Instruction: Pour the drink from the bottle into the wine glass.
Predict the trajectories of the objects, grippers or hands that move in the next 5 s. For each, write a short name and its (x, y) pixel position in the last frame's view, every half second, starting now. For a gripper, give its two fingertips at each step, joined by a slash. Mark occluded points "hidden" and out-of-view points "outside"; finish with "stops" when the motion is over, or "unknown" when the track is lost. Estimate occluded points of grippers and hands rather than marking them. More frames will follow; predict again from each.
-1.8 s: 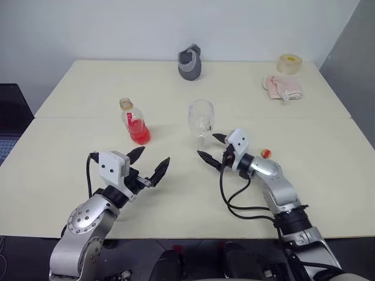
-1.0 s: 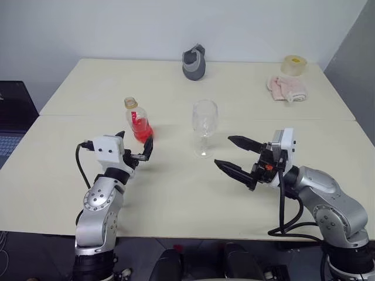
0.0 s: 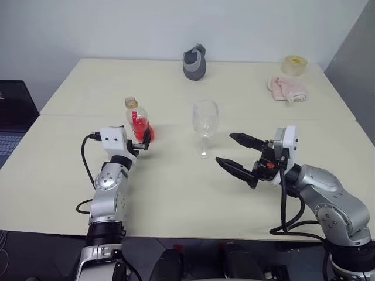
plastic bottle of red drink: (139, 121) (139, 121) (139, 121) (141, 121) (152, 110) (163, 91) (171, 83) (170, 87) (169, 87) (172, 82) (172, 79)
left gripper: (123, 125)/(149, 126) (126, 122)/(152, 123) (129, 118)/(155, 119) (132, 117)/(151, 118) (144, 108)/(160, 112) (156, 86)/(170, 98) (166, 72)/(176, 91) (172, 75)/(173, 94) (177, 75)/(173, 95) (181, 68)/(174, 89) (183, 65)/(175, 85)
right gripper: (215, 157)/(229, 135) (216, 155)/(231, 133) (215, 153)/(231, 132) (215, 154)/(230, 132) (214, 142)/(230, 120) (211, 130)/(229, 108) (209, 125)/(227, 104) stops

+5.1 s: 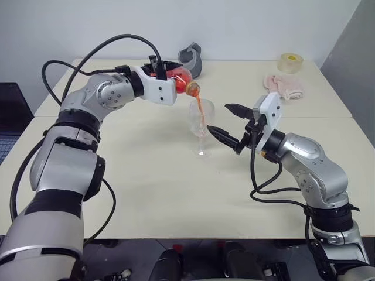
plastic bottle of red drink: (172, 79) (172, 77) (171, 77) (170, 75) (169, 75) (171, 73) (176, 68) (165, 70) (132, 104) (123, 125) (122, 128)
left gripper: (183, 64)/(175, 85) (181, 63)/(173, 83) (181, 64)/(172, 84) (180, 62)/(171, 82) (179, 63)/(169, 83) (179, 61)/(171, 81) (176, 54)/(177, 74) (157, 63)/(173, 78) (124, 101)/(142, 102) (114, 122)/(132, 122) (112, 123)/(133, 123)
right gripper: (206, 126)/(224, 105) (206, 126)/(224, 105) (206, 125)/(225, 105) (207, 125)/(225, 105) (207, 127)/(225, 107) (207, 127)/(225, 107) (208, 127)/(226, 108) (213, 142)/(229, 119) (217, 170)/(230, 143) (217, 168)/(230, 143) (217, 163)/(231, 137)

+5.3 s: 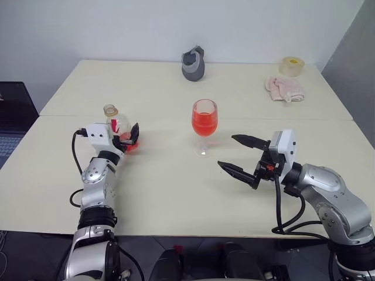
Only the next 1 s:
left gripper: (111, 123)/(138, 122) (118, 137)/(144, 137) (125, 152)/(150, 151)
right gripper: (217, 162)/(231, 136) (222, 162)/(238, 139) (227, 163)/(244, 142)

